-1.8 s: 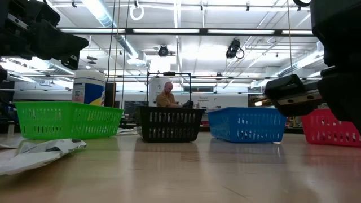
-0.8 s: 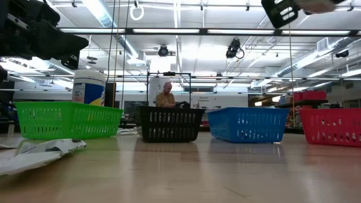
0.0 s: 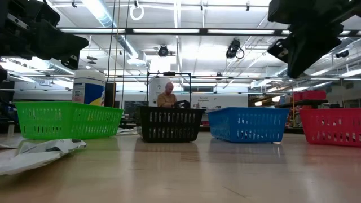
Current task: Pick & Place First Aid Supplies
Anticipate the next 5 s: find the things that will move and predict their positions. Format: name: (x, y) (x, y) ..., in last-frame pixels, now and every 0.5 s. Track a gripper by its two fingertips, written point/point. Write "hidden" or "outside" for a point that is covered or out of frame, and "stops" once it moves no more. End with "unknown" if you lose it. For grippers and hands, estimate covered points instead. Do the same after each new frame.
white gauze packet: (306, 72) (325, 69) (337, 90) (336, 112) (337, 131) (337, 136) stops
robot's right gripper: (291, 77)/(291, 77) (309, 71)/(309, 71) (328, 97)/(328, 97) (329, 104)/(326, 104) (344, 71)/(328, 81) outside outside outside outside outside outside

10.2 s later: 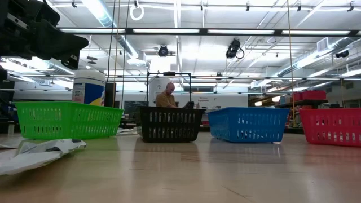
small flat packet: hidden hidden (340, 31) (263, 59) (244, 79) (245, 95) (246, 119) (247, 134) stops
robot's right gripper: outside outside outside (245, 56)/(241, 64) (229, 78)/(230, 82) (242, 98)/(241, 100) (230, 95)/(231, 100) (197, 63)/(202, 74) (214, 58)/(213, 63) (243, 63)/(242, 64) (266, 61)/(265, 61)

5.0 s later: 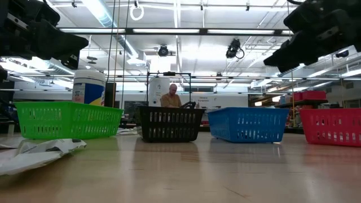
robot's left gripper: (87, 44)/(86, 43) (87, 44)/(86, 42) (87, 44)/(86, 42) (87, 44)/(86, 42) (87, 44)/(86, 42) (87, 44)/(86, 42) (87, 44)/(86, 42) (87, 44)/(86, 42) (88, 42)/(86, 40) outside outside
robot's right gripper: (266, 61)/(265, 61) (279, 65)/(279, 65) (286, 67)/(286, 67) (287, 68)/(287, 68) (287, 60)/(287, 60) (289, 48)/(289, 48) stops

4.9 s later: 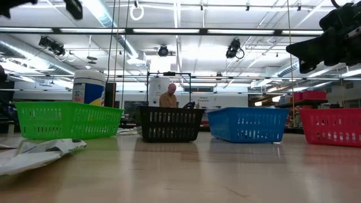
robot's left gripper: outside outside outside outside (144, 12)/(144, 11) (143, 31)/(143, 30) (143, 43)/(145, 40) (140, 71)/(145, 65) (135, 94)/(136, 91) (123, 106)/(130, 104) (122, 113)/(129, 113)

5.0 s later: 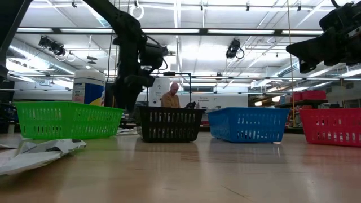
small white sachet: (125, 131) (125, 131) (125, 131) (125, 131) (124, 130) hidden hidden (125, 88) (137, 77) (144, 76) (148, 76)
robot's left gripper: (122, 113)/(129, 113) (115, 126)/(122, 127) (117, 128)/(125, 129) (117, 132)/(124, 133) (118, 132)/(123, 133) (117, 130)/(121, 131) (120, 112)/(123, 112) (125, 94)/(129, 92) (141, 76)/(144, 72) (151, 72)/(151, 67) (162, 89)/(160, 85)

